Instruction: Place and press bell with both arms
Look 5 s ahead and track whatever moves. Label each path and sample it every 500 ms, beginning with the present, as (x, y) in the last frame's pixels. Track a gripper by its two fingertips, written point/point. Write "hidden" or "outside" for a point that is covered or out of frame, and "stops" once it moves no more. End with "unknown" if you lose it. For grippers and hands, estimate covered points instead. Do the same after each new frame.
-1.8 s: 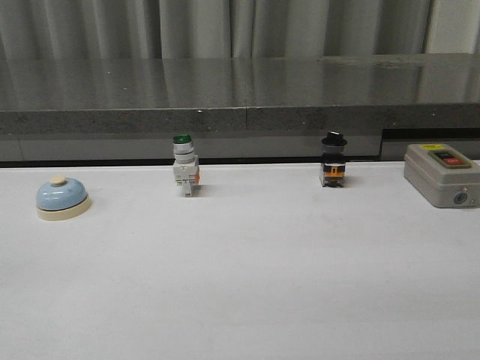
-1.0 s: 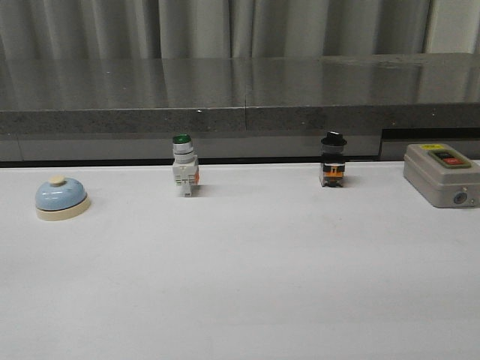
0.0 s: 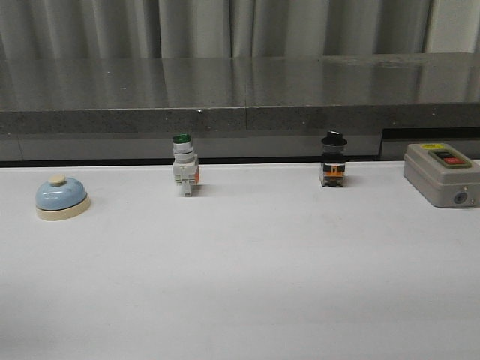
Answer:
blue bell with cream base: (62, 199) (62, 199) (62, 199) (62, 199) (62, 199) (62, 191) (62, 177) (78, 153) (196, 161) (255, 213) (266, 227)
robot's left gripper: outside outside outside (19, 127)/(71, 127) (34, 184)/(83, 185) (43, 198)/(91, 201) (50, 211)/(84, 213) (60, 160)/(94, 162) (184, 159)/(218, 168) (250, 219)/(283, 233) (246, 232)/(284, 250)

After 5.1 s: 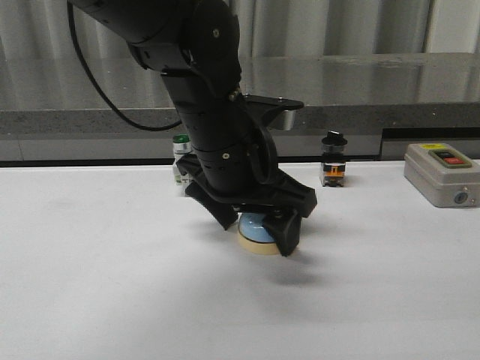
robot's left gripper: (242, 231)/(288, 252) (240, 185)/(292, 202) (135, 99)/(187, 104) outside outside stops

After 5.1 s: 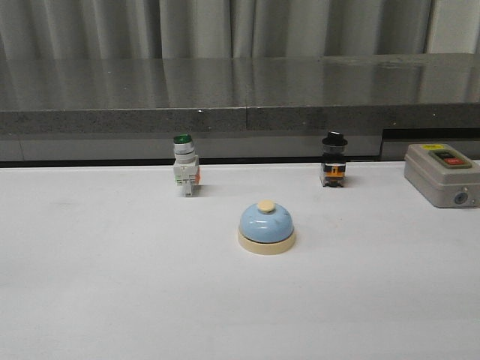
robot's right gripper: outside outside outside outside outside (360, 151)/(360, 151) (276, 177)/(276, 177) (269, 204)/(269, 204) (269, 196)/(269, 196) (320, 93)/(320, 93) outside

